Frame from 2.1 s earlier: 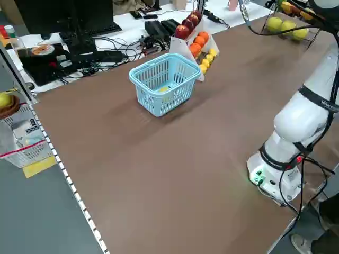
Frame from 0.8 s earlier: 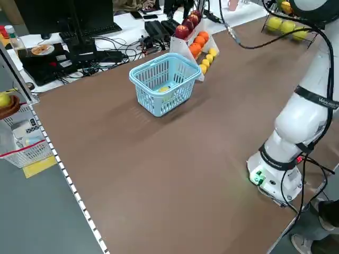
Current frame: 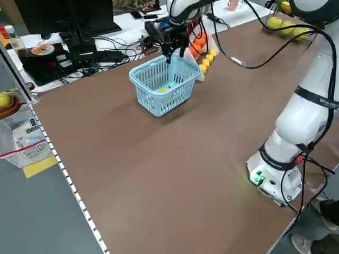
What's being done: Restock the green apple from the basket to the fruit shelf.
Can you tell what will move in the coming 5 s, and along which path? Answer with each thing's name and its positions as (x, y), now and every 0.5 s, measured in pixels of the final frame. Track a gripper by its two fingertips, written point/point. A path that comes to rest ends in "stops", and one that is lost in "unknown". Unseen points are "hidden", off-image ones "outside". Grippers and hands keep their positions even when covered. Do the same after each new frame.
green apple: (165, 94) (165, 94) (165, 94) (165, 94) (165, 94) (165, 94) (165, 94) (166, 86) (167, 78) (171, 66) (189, 42)
black two-finger gripper: (168, 63)/(181, 57) (168, 77)/(180, 71) (167, 85)/(179, 79) (166, 89)/(178, 83) (162, 92)/(174, 85) (158, 94)/(170, 88) (159, 95)/(171, 89) (160, 87)/(171, 81) (161, 79)/(172, 73) (165, 69)/(177, 62) (183, 46)/(193, 38)

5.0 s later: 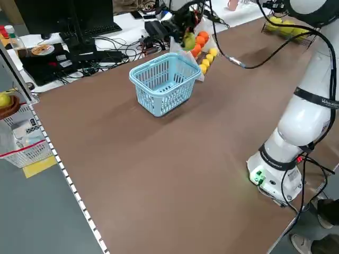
green apple: (189, 42) (212, 26) hidden hidden hidden hidden hidden hidden hidden hidden hidden
black two-finger gripper: (183, 46)/(193, 38) (206, 31)/(215, 22) (233, 22)/(241, 13) (262, 17)/(269, 9) (276, 15)/(283, 8) (280, 16)/(288, 8) (283, 16)/(292, 8) outside outside outside (188, 16)/(201, 14)

